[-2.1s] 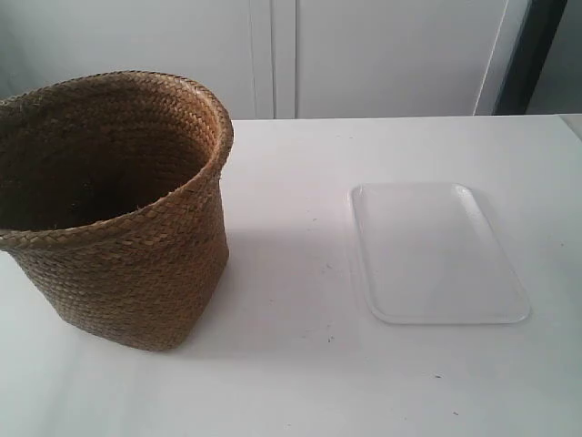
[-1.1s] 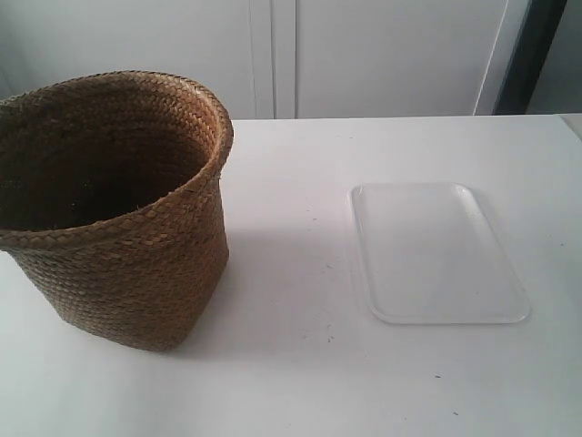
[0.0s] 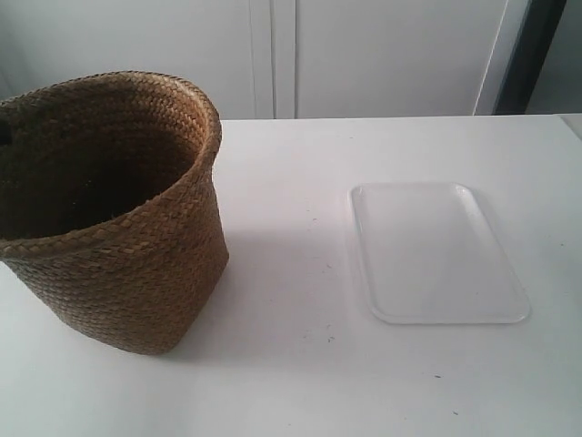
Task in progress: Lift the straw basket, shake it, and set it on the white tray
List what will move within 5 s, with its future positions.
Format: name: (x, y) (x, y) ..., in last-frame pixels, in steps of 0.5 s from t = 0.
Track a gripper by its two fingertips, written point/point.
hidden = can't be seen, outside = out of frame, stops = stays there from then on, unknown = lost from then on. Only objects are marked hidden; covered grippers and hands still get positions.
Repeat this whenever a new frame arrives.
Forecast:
woven straw basket: (105, 209) (105, 209) (105, 209) (105, 209) (105, 209) (107, 208) (141, 216) (198, 229) (204, 264) (200, 262) (186, 208)
red cylinder: hidden hidden hidden hidden hidden (129, 228) (170, 266) (237, 330) (250, 343) (262, 329) (254, 236)
red cylinder: hidden hidden hidden hidden hidden hidden hidden (281, 293) (284, 299) (289, 288) (274, 177)
red cylinder: hidden hidden hidden hidden hidden hidden hidden (252, 263) (250, 270) (234, 276) (207, 177)
red cylinder: hidden hidden hidden hidden hidden hidden hidden (195, 323) (202, 332) (185, 333) (174, 242)
left gripper: (11, 133)/(0, 150) (12, 131)/(0, 150) (13, 129)/(0, 150) (13, 130)/(0, 150) (13, 131)/(0, 150) (19, 129)/(5, 160) (50, 159)/(34, 216) (95, 212)/(76, 299) (113, 240)/(71, 341) (88, 235)/(27, 357) outside
right gripper: outside outside (473, 111)/(458, 140) (321, 88)/(315, 111) (214, 100)/(227, 119) (188, 114)/(203, 136) (238, 141)/(241, 174) (327, 188)/(318, 237) (344, 224)/(338, 284) (358, 229)/(367, 310) (352, 161)/(372, 289)

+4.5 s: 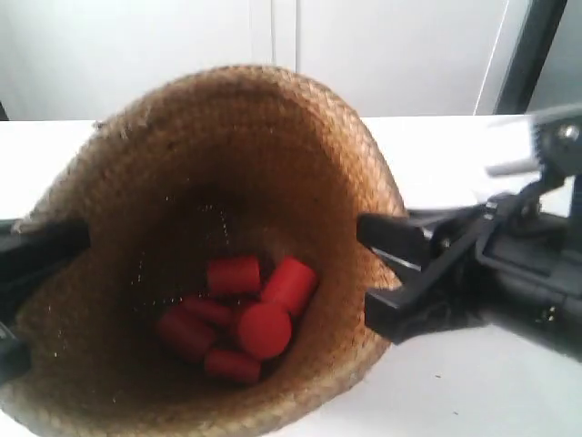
woven straw basket: (200, 262) (186, 208) (173, 155) (173, 192) (173, 230) (175, 257) (187, 245) (198, 232) (364, 144) (425, 143) (436, 160)
red cylinder: (262, 329) (254, 236) (246, 143) (238, 222) (230, 302) (230, 361) (259, 343) (288, 324) (383, 213) (432, 208) hidden
red cylinder: (289, 288) (274, 177) (259, 66) (257, 142) (255, 218) (258, 277) (278, 267) (298, 257) hidden hidden hidden
red cylinder: (234, 276) (207, 177) (180, 78) (195, 155) (209, 231) (222, 290) (229, 281) (236, 271) (323, 209) (374, 209) hidden
red cylinder: (185, 333) (174, 242) (163, 151) (172, 215) (180, 280) (190, 330) (204, 324) (218, 318) hidden hidden hidden
left gripper: (88, 235)/(27, 357) outside outside outside outside (55, 221)/(0, 342) (60, 209)/(0, 324) (64, 198)/(0, 305) (219, 92)/(180, 116) (322, 89)/(284, 103) (353, 113)/(313, 124)
right gripper: (358, 229)/(367, 310) (352, 161)/(372, 289) (346, 93)/(377, 269) (336, 143)/(344, 312) (326, 193)/(310, 356) (322, 230)/(289, 387) (343, 213)/(314, 366) (364, 196)/(340, 344) outside outside outside

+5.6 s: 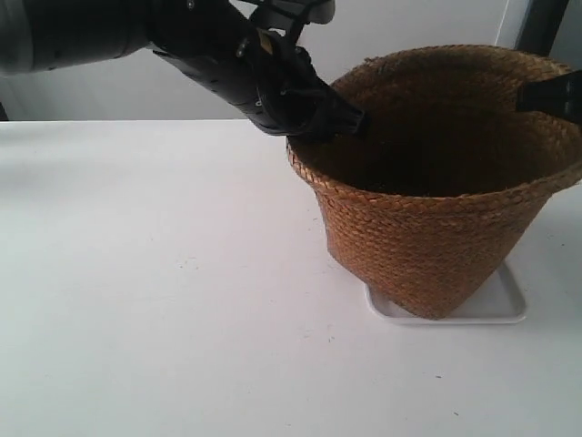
left gripper: (366, 124)/(329, 135) (360, 126)/(331, 144) (356, 114)/(332, 136) (356, 81)/(329, 102) (355, 48)/(327, 68) outside outside outside (15, 291)/(2, 275) (6, 283)/(0, 273) outside
right gripper: (518, 97)/(559, 111) (527, 97)/(555, 118) (532, 96)/(553, 122) outside outside outside outside outside outside outside outside

